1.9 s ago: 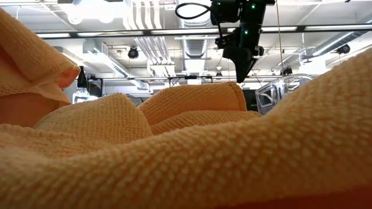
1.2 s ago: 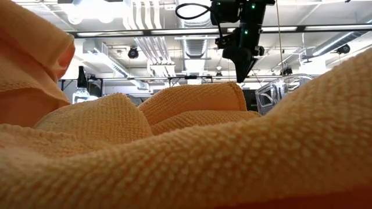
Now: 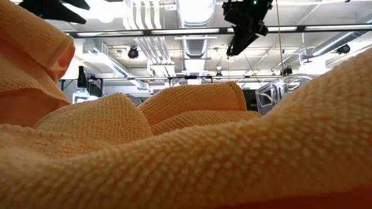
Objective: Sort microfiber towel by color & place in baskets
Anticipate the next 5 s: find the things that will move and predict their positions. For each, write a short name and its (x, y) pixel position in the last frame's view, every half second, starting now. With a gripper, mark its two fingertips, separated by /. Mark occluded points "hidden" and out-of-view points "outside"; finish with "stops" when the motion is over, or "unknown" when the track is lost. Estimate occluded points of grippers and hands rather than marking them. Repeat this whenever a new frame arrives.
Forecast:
robot's left gripper: (92, 17)/(96, 6) (93, 28)/(97, 19) (99, 36)/(104, 27) (111, 38)/(115, 31) (126, 38)/(131, 31) (146, 47)/(151, 40) (152, 52)/(157, 45) (153, 57)/(158, 51) stops
robot's right gripper: (234, 54)/(236, 55) (229, 59)/(231, 59) (230, 69)/(231, 69) (228, 82)/(229, 81) (227, 85)/(228, 85) (226, 99)/(227, 99) (223, 102)/(224, 101) (220, 99)/(221, 98) (223, 110)/(224, 109) (225, 121)/(225, 120) (224, 122)/(225, 120)

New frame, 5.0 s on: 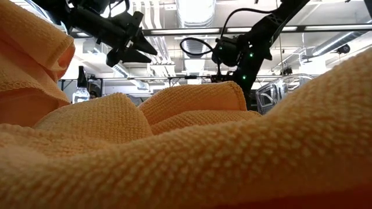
green microfiber towel: hidden hidden hidden hidden hidden (226, 74) (254, 71) (263, 64) (269, 61) (284, 64) (298, 68)
robot's left gripper: (153, 59)/(159, 53) (154, 59)/(159, 52) (154, 59)/(159, 52) (154, 59)/(159, 52) (156, 58)/(160, 50) (159, 52)/(163, 43) (161, 45)/(164, 35) (161, 41)/(163, 31) (164, 32)/(166, 20) (165, 28)/(166, 15) (165, 28)/(166, 15)
robot's right gripper: (224, 122)/(225, 120) (229, 135)/(229, 133) (225, 131)/(226, 130) (219, 118)/(219, 118) (214, 90)/(214, 90) (224, 59)/(224, 59) (250, 45)/(250, 45) (263, 37)/(263, 37) (268, 17)/(268, 18) (283, 13)/(283, 13) (306, 38)/(306, 38)

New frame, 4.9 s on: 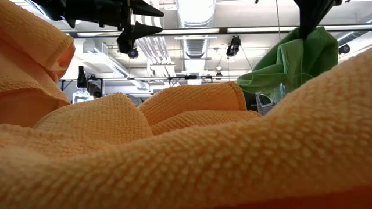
green microfiber towel: (296, 67) (305, 74) (312, 76) (312, 76) (312, 78) (313, 80) (312, 84) (308, 92) (303, 98) (299, 101) (299, 101)
robot's right gripper: (304, 36)/(304, 36) (321, 46)/(321, 46) (330, 47)/(330, 47) (330, 47)/(330, 47) (324, 49)/(324, 49) (327, 51)/(327, 51) (333, 60)/(333, 60) (329, 62)/(329, 62) (333, 72)/(337, 71) (294, 67)/(298, 66) (290, 76)/(292, 75)

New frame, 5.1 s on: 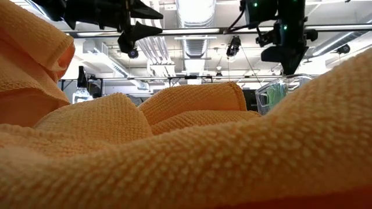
robot's left gripper: (165, 29)/(166, 17) (162, 35)/(165, 25) (161, 37)/(164, 27) (161, 38)/(164, 28) (161, 38)/(164, 28) (161, 38)/(164, 28) (161, 38)/(164, 28) (161, 38)/(164, 28) (161, 38)/(164, 28) (163, 42)/(167, 32) (163, 42)/(167, 32)
robot's right gripper: (289, 76)/(291, 74) (289, 87)/(291, 85) (299, 104)/(301, 102) (290, 101)/(292, 99) (293, 103)/(296, 101) (298, 103)/(301, 101) (308, 115)/(311, 113) (303, 115)/(306, 114) (306, 117)/(309, 115) (310, 121)/(313, 119) (314, 127)/(317, 126)

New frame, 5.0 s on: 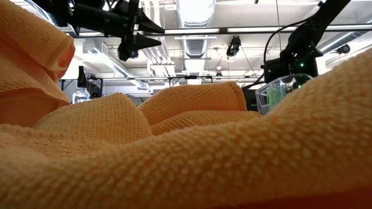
green microfiber towel: hidden hidden hidden hidden (285, 103) (282, 96) (278, 80) (274, 57) (270, 36) (289, 39) (317, 61)
robot's left gripper: (163, 42)/(167, 32) (164, 41)/(167, 31) (163, 41)/(167, 31) (164, 40)/(167, 31) (164, 40)/(167, 29) (165, 39)/(167, 28) (165, 37)/(167, 27) (166, 36)/(167, 25) (165, 39)/(167, 28) (169, 21)/(169, 8) outside
robot's right gripper: (314, 127)/(317, 126) (313, 128)/(316, 127) (313, 128)/(313, 128) (290, 104)/(290, 104) (282, 81)/(282, 81) (285, 70)/(285, 70) (279, 45)/(279, 45) (277, 13)/(277, 13) outside outside (331, 8)/(331, 8)

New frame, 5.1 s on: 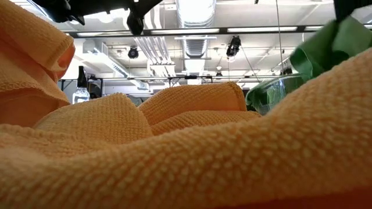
green microfiber towel: (323, 67) (321, 74) (320, 81) (318, 88) (315, 93) stops
robot's right gripper: (341, 17)/(341, 17) (371, 48)/(371, 48) outside (343, 23)/(349, 27) (352, 11)/(356, 16) outside outside outside outside outside outside

